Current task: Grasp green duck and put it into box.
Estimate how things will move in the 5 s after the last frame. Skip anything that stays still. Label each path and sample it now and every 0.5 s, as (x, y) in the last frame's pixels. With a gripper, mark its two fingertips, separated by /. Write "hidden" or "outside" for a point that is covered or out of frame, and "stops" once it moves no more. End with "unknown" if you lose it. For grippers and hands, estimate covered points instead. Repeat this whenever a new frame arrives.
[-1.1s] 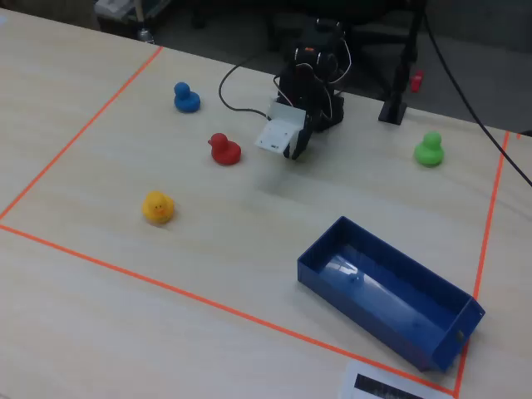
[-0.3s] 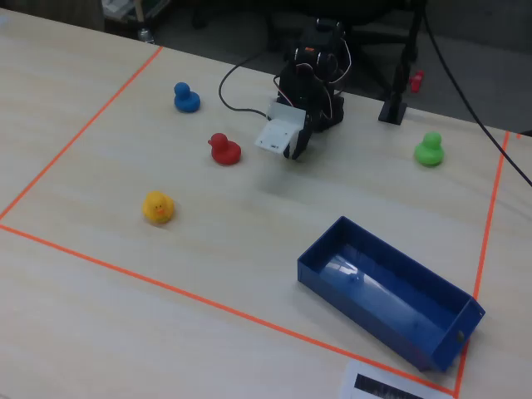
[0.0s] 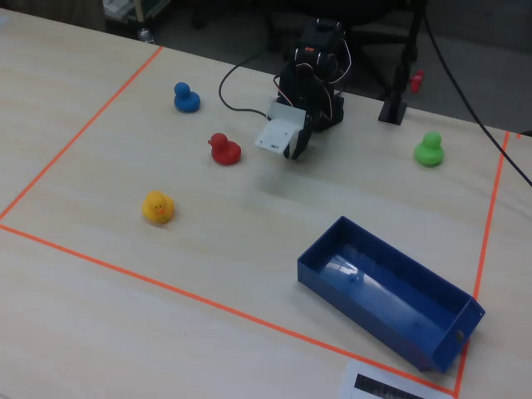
gripper: (289, 160)/(289, 160) (289, 160)/(289, 160) (289, 160)/(289, 160) (289, 160)/(290, 161) (289, 153)/(290, 153) (339, 143)/(364, 143) (392, 128)/(419, 119) (424, 132)/(451, 121) (422, 138)/(448, 128) (419, 141)/(445, 133) (421, 144)/(447, 136)

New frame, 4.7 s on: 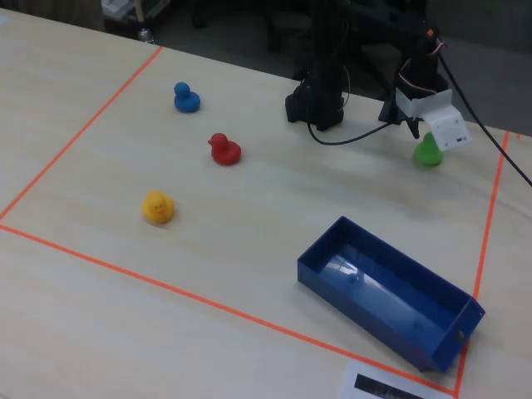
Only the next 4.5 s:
green duck: (429, 150) (429, 150) (422, 154) (391, 203) (370, 244) (363, 260) (358, 273) stops
gripper: (419, 141)/(445, 132) (419, 147)/(445, 138) (418, 151)/(424, 149) (420, 193)/(427, 192) (359, 250)/(366, 251) (369, 242)/(399, 246) (342, 184)/(342, 184) (299, 160)/(299, 160) (297, 168)/(297, 168) (295, 162)/(296, 162)

